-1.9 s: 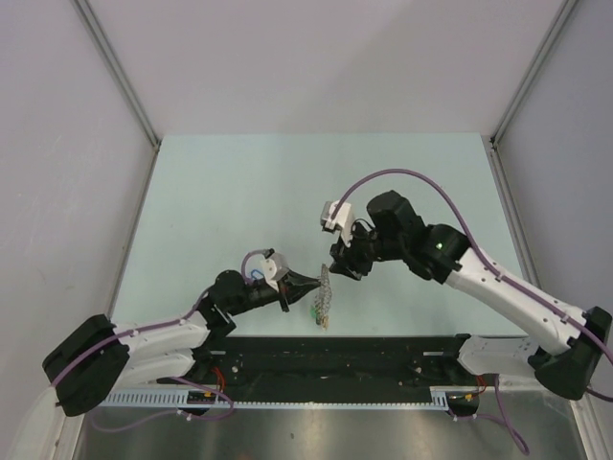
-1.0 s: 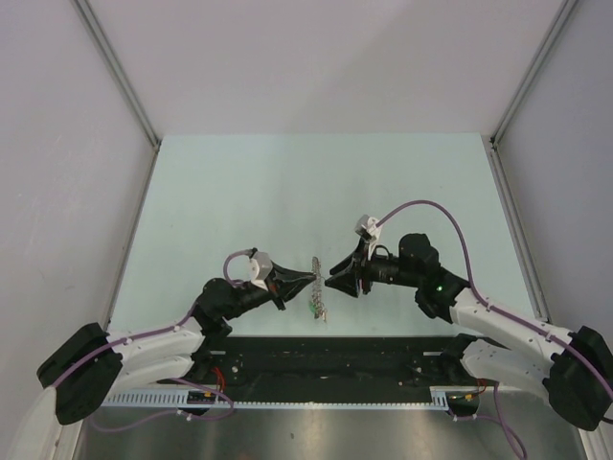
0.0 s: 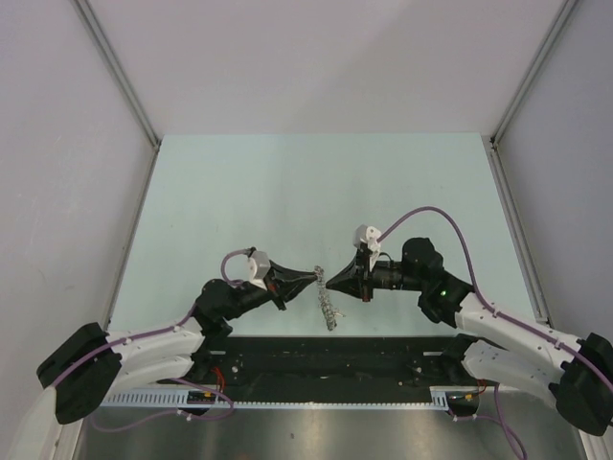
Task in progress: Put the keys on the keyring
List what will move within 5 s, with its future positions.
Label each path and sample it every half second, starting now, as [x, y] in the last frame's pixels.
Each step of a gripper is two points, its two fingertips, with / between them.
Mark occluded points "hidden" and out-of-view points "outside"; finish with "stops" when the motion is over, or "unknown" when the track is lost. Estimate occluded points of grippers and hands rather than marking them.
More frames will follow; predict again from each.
large metal keyring with green tag: [326, 298] [315, 276] [317, 275] [317, 276] [317, 283] [322, 288] [327, 286] [328, 289] [329, 294] stops
robot's left gripper: [316, 274]/[316, 274] [315, 272]/[315, 272] [316, 270]/[316, 270] [316, 269]/[316, 269] [316, 269]/[316, 269] [315, 269]/[316, 273] [320, 270]/[322, 278] [325, 277]/[326, 285] [326, 274]/[328, 284] [329, 279]/[329, 285] [330, 283]/[330, 285]
robot's right gripper: [326, 284]/[326, 284] [322, 306]/[323, 298] [325, 279]/[326, 273] [319, 275]/[320, 270] [319, 271]/[319, 271] [323, 275]/[323, 275] [330, 276]/[330, 276] [332, 280]/[332, 280] stops

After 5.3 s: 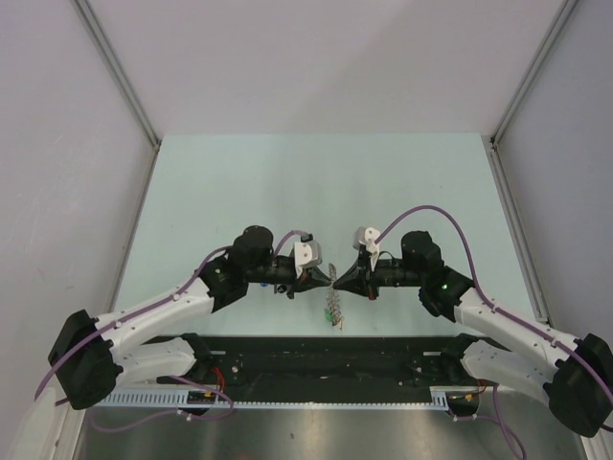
large metal keyring with green tag: [333, 294] [308, 266] [261, 231] [231, 233] [219, 233] [220, 234] [227, 236] [247, 242] [262, 248] [253, 243] [246, 241]
key with black tag: [284, 284] [284, 284] [284, 284] [284, 284] [284, 284] [288, 282] [306, 272] [321, 264] [325, 266] [325, 280] [324, 288]
robot's left gripper: [331, 283]/[331, 283] [307, 251]/[307, 251] [248, 212]/[248, 212] [213, 217]/[213, 217] [202, 218]/[202, 218] [201, 218]/[201, 218] [204, 220]/[204, 220] [238, 225]/[238, 225] [256, 235]/[256, 235] [241, 227]/[241, 227] [234, 224]/[234, 224]
robot's right gripper: [333, 284]/[333, 284] [333, 274]/[341, 253] [311, 276]/[323, 258] [288, 283]/[296, 268] [287, 282]/[292, 272] [293, 275]/[293, 275] [317, 265]/[317, 265] [318, 255]/[318, 255] [325, 255]/[325, 255] [325, 271]/[325, 271] [329, 284]/[329, 284]

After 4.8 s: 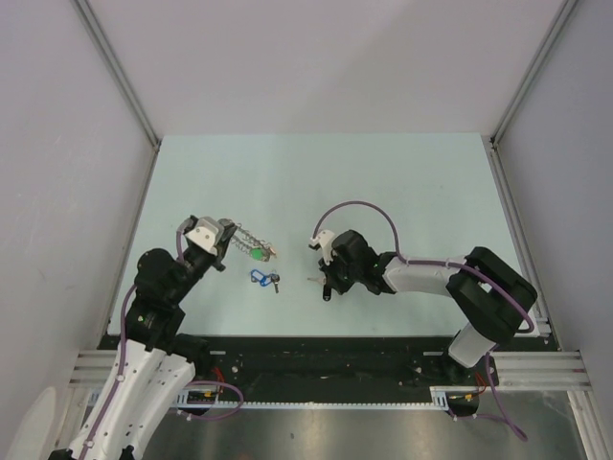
large metal keyring with green tag: [247, 241] [244, 240] [241, 238] [239, 237] [240, 237] [240, 237] [265, 238] [292, 237] [305, 260] stops
key with black tag: [323, 287] [326, 289] [326, 289] [326, 285] [325, 275] [324, 264] [327, 232] [327, 220] [326, 236] [323, 250] [318, 253]
robot's left gripper: [235, 225]/[235, 225] [231, 223]/[231, 223] [223, 221]/[223, 221] [222, 220]/[222, 220] [222, 220]/[222, 220] [227, 222]/[227, 222] [257, 221]/[257, 221] [285, 219]/[285, 219] [300, 242]/[300, 242] stops
robot's right gripper: [328, 283]/[328, 283] [328, 287]/[334, 281] [323, 280]/[329, 274] [327, 282]/[329, 279] [331, 281]/[331, 281] [321, 253]/[321, 253] [327, 221]/[327, 221] [327, 210]/[327, 210] [325, 227]/[325, 227] [322, 240]/[322, 240] [316, 244]/[316, 244]

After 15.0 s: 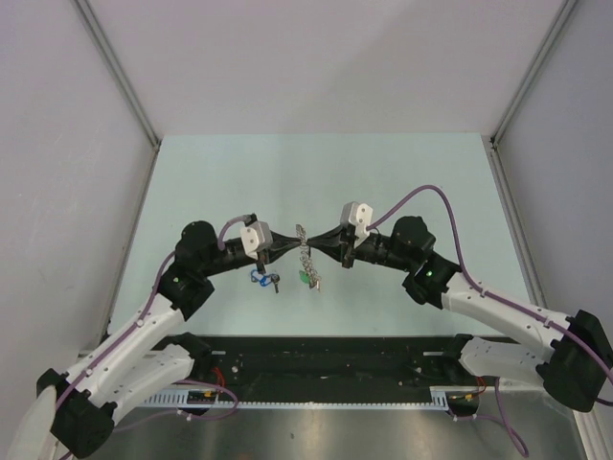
robot's right gripper: [308, 239]/[308, 239] [310, 239]/[310, 239] [309, 240]/[309, 240] [309, 240]/[309, 240] [309, 240]/[309, 240] [308, 241]/[308, 241] [306, 241]/[306, 241] [305, 245]/[306, 240] [312, 239]/[316, 229] [310, 243]/[312, 235] [310, 241]/[311, 239]

